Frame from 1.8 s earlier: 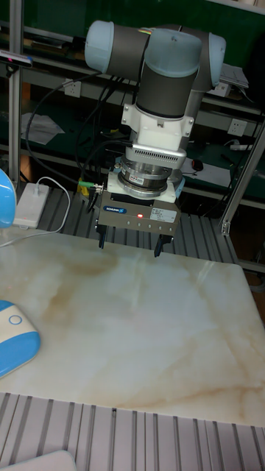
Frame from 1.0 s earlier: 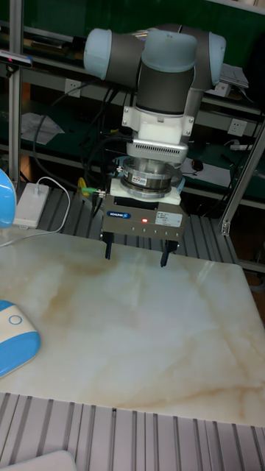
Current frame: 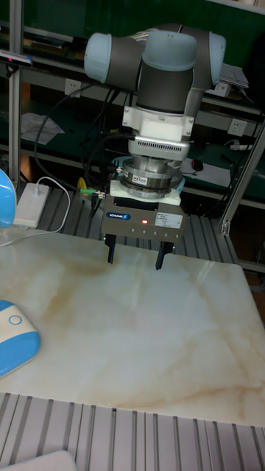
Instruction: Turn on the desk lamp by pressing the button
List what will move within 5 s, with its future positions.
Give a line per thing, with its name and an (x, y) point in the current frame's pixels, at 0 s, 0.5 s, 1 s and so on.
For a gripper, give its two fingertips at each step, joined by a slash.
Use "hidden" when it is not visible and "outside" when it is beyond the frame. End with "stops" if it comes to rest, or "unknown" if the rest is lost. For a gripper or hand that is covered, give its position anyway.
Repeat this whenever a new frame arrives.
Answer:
robot gripper: (111, 263)/(159, 269) (115, 252)/(155, 268) (107, 247)/(145, 266) (99, 247)/(139, 267) (94, 250)/(137, 268) (90, 252)/(137, 269) (94, 254)/(147, 269) (94, 255)/(151, 269) (90, 253)/(144, 267) (88, 251)/(139, 266) (86, 249)/(134, 264)

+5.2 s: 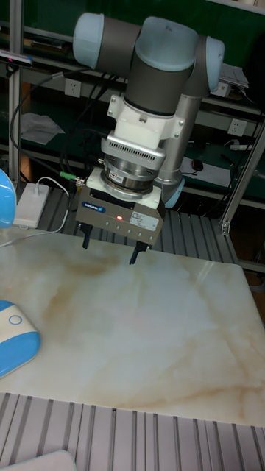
robot gripper: (85, 248)/(132, 264) (70, 263)/(115, 280) (55, 277)/(99, 296) (45, 295)/(88, 313) (40, 299)/(83, 317) (36, 300)/(79, 318) (34, 300)/(76, 319) (31, 300)/(74, 319) (29, 300)/(71, 320) (26, 308)/(68, 326) (23, 315)/(65, 333)

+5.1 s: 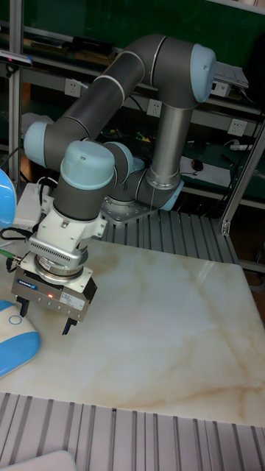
robot gripper: (22, 316)/(64, 334) (20, 321)/(62, 339) (19, 321)/(61, 339) (19, 321)/(59, 338) (18, 321)/(58, 338) (17, 322)/(56, 338) (24, 316)/(64, 333) (37, 306)/(78, 325) (48, 306)/(92, 321) (58, 308)/(105, 318) (71, 307)/(118, 315)

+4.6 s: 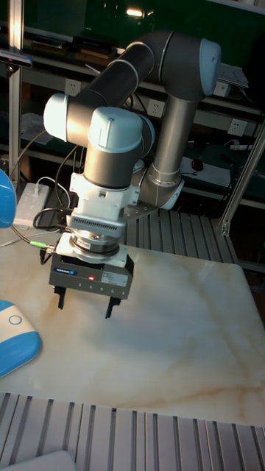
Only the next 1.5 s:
robot gripper: (60, 308)/(107, 318) (74, 307)/(121, 314) (84, 307)/(131, 311) (82, 310)/(128, 312)

